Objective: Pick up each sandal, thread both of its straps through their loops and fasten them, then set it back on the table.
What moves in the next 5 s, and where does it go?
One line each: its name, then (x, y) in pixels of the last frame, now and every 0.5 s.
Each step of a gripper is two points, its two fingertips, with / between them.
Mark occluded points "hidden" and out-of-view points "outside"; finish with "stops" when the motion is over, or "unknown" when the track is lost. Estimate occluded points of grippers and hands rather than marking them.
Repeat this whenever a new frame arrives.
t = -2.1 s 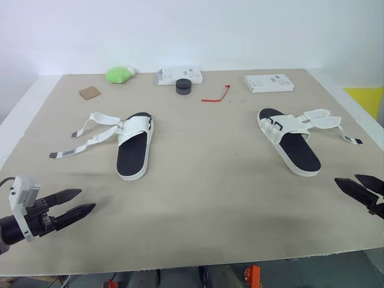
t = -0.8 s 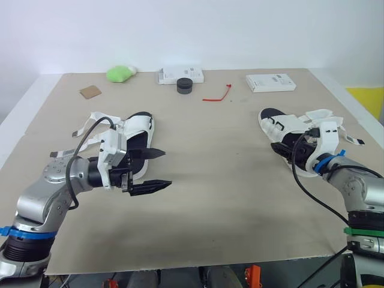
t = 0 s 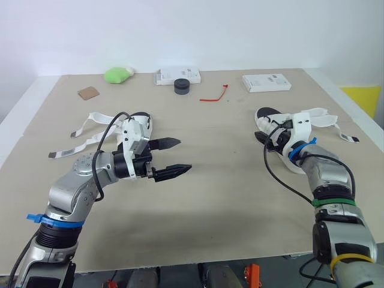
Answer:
white and black sandal: (289, 140) (273, 135) (249, 150) (218, 177) (212, 179) (212, 178) (212, 179) (212, 181) (212, 182) (213, 183) (215, 183)
left gripper: (181, 142)/(192, 166) (173, 140)/(186, 163) (164, 149)/(173, 174) (154, 166)/(157, 195) (156, 169)/(159, 197) (165, 169)/(169, 194) (176, 171)/(177, 188) (179, 174)/(179, 185) (179, 177)/(179, 184) (180, 180)/(180, 184) (184, 182)/(184, 185)
right gripper: (254, 133)/(268, 129) (248, 132)/(259, 128) (233, 154)/(241, 149) (212, 191)/(218, 183) (206, 195)/(212, 187) (205, 194)/(211, 187) (203, 195)/(210, 188) stops

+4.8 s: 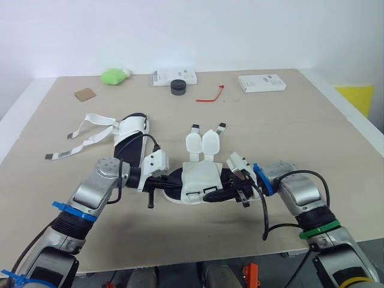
right gripper: (203, 199)/(209, 191) (205, 197)/(211, 191) (203, 198)/(210, 191) (209, 199)/(216, 189) (231, 169)/(231, 158) (219, 138)/(223, 138) (221, 132)/(225, 136) (221, 131)/(225, 137) (214, 135)/(216, 142) (213, 135)/(215, 143) (208, 134)/(212, 142)

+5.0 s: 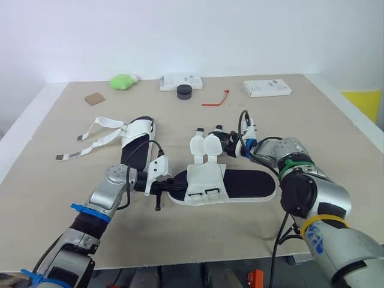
white and black sandal: (220, 185) (220, 185) (221, 185) (221, 185) (221, 185) (221, 186) (221, 186) (222, 188) (222, 189) (224, 192) (225, 193)
right gripper: (208, 134)/(212, 142) (211, 135)/(213, 139) (204, 128)/(206, 130) (201, 135)/(203, 136) (201, 152)/(203, 154) (203, 169)/(205, 173) (204, 187)/(206, 192) (212, 193)/(218, 212) (255, 212)/(252, 201) (224, 229)/(225, 225) (206, 231)/(210, 232)

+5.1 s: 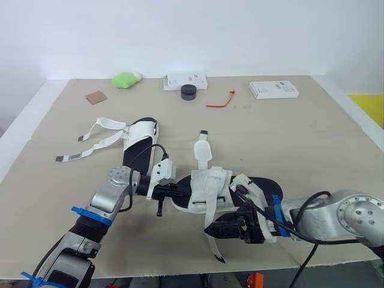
right gripper: (204, 230)/(208, 232) (205, 231)/(208, 232) (210, 224)/(212, 225) (213, 219)/(217, 217) (220, 225)/(226, 217) (196, 223)/(202, 214) (209, 236)/(215, 229) (223, 235)/(228, 228) (220, 237)/(224, 236) (215, 235)/(218, 236) (209, 234)/(211, 235)

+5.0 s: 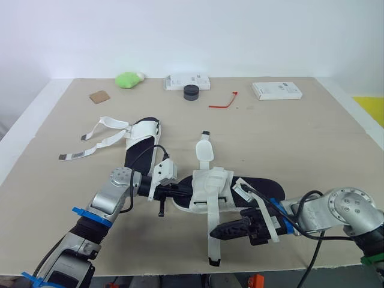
right gripper: (209, 234)/(211, 235) (212, 173)/(214, 175) (215, 164)/(217, 166) (214, 162)/(216, 163) (215, 165)/(216, 167) (216, 176)/(218, 177) (216, 183)/(218, 185) (213, 180)/(214, 181) (214, 185)/(216, 186) (212, 181)/(214, 182) (212, 194)/(214, 196)

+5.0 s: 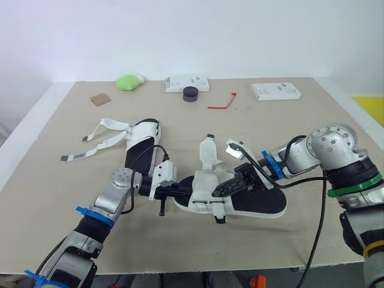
right gripper: (212, 194)/(214, 196) (215, 199)/(218, 199) (229, 213)/(232, 205) (237, 229)/(237, 218) (223, 226)/(224, 225) (216, 226)/(217, 230) (212, 207)/(213, 211) (208, 173)/(209, 176) (207, 154)/(209, 157) (213, 158)/(215, 161) (222, 150)/(225, 161)

